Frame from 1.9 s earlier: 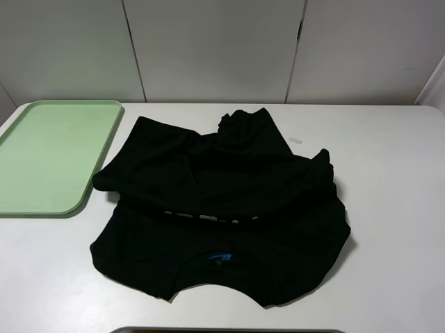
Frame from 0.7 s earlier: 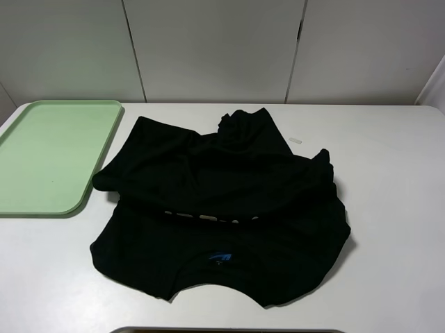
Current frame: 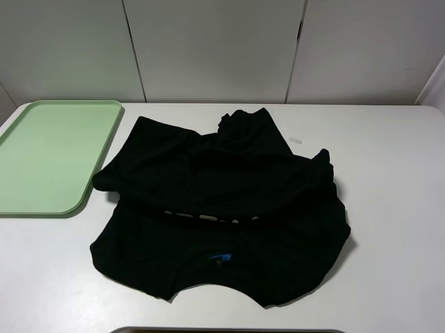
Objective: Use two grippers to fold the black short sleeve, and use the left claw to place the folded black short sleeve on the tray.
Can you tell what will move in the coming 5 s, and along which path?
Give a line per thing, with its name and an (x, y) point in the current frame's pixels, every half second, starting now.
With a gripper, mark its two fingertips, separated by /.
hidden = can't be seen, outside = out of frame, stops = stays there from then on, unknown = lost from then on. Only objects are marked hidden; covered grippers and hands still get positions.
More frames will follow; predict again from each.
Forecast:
left gripper: outside outside outside outside outside (20, 226)/(11, 154) (25, 223)/(14, 151) (52, 223)/(47, 154) (79, 222)/(80, 157) (107, 222)/(114, 160) (124, 219)/(136, 165)
right gripper: outside outside (437, 198)/(437, 193) (366, 190)/(399, 131) (350, 190)/(353, 142) (333, 203)/(312, 155) (332, 208)/(296, 166) (333, 208)/(298, 168) (334, 207)/(301, 169) (336, 207)/(303, 170) (322, 193)/(315, 185)

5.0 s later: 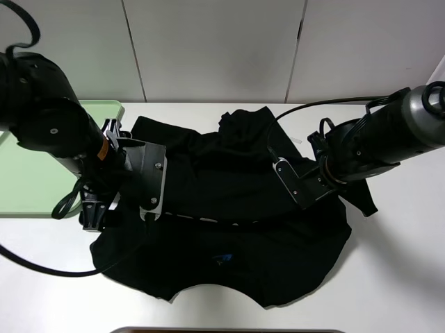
black short-sleeve shirt: (221, 210) (221, 210) (221, 210) (218, 212) (226, 199) (233, 183) (238, 161) (239, 153) (228, 161) (203, 170) (188, 149)
left gripper: (125, 219)/(138, 165) (131, 213)/(144, 171) (133, 201)/(138, 189) (129, 196)/(131, 191) (115, 175)/(115, 169) (102, 152)/(100, 147) (90, 105)/(88, 96) (76, 59)/(75, 48) (106, 104)/(104, 98) (113, 117)/(111, 111) (99, 92)/(97, 86)
right gripper: (321, 192)/(316, 187) (319, 192)/(316, 187) (318, 193)/(314, 188) (320, 191)/(317, 186) (343, 151)/(342, 145) (367, 110)/(369, 104) outside outside (384, 58)/(385, 51) (322, 104)/(324, 98) (310, 63)/(312, 57)

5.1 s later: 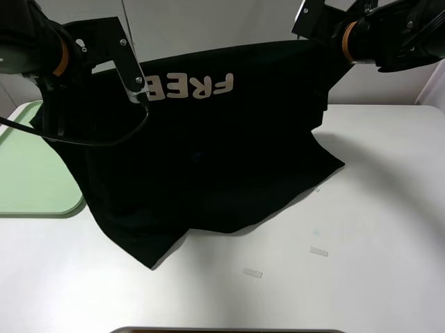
black short-sleeve shirt: (184, 144) (181, 159) (192, 175) (199, 192) (197, 200) stops
left gripper: (95, 86)/(94, 80) (90, 117)/(90, 111) (87, 161)/(88, 156) (82, 201)/(92, 180) (90, 189)/(103, 135) (95, 122)/(78, 58) (82, 78)/(45, 7) outside outside outside outside
right gripper: (307, 53)/(309, 47) (297, 84)/(298, 79) (296, 105)/(296, 100) (299, 128)/(298, 109) (311, 124)/(312, 77) (333, 62)/(341, 29) (350, 15)/(362, 0) outside outside outside outside

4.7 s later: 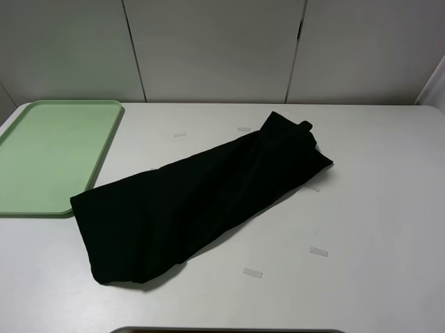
right gripper: outside outside (366, 107)/(435, 47) (329, 121)/(388, 73) (289, 133)/(332, 106) (260, 141)/(288, 134) (287, 139)/(310, 135) (301, 122)/(321, 118) (316, 106)/(333, 101) (315, 114)/(331, 112) (311, 126)/(327, 127)

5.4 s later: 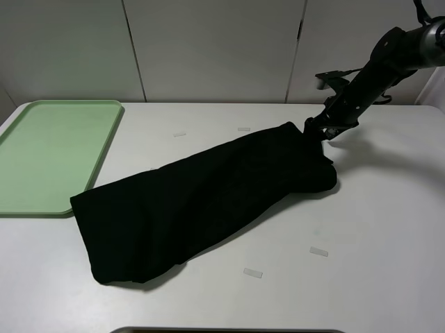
black short-sleeve shirt: (202, 200) (202, 200) (202, 200) (216, 196) (230, 192) (242, 188) (245, 186) (245, 185) (240, 187) (233, 189) (226, 192)
right gripper: (308, 135)/(324, 139) (304, 138)/(321, 143) (302, 140)/(317, 146) (315, 142)/(327, 146) (328, 143)/(336, 145) (338, 140)/(343, 141) (337, 127)/(342, 127) (337, 125)/(342, 125) (314, 135)/(319, 134) (284, 147)/(289, 146) (253, 161)/(260, 159)

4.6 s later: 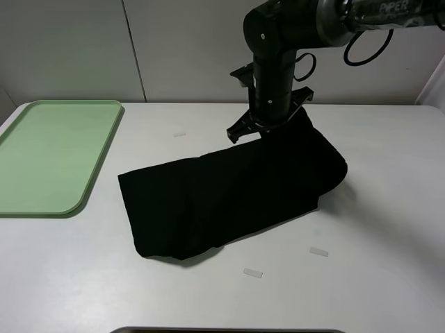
black short-sleeve shirt: (232, 189) (224, 193) (217, 197) (216, 195) (216, 194) (216, 194) stops
right gripper: (277, 149)/(282, 148) (247, 165)/(254, 162) (217, 174)/(233, 166) (188, 160)/(233, 137) (192, 148)/(231, 122) (235, 133)/(275, 109) (250, 134)/(291, 115) (216, 164)/(257, 146) (192, 174)/(234, 158) (189, 172)/(234, 155) (227, 81)/(286, 65)

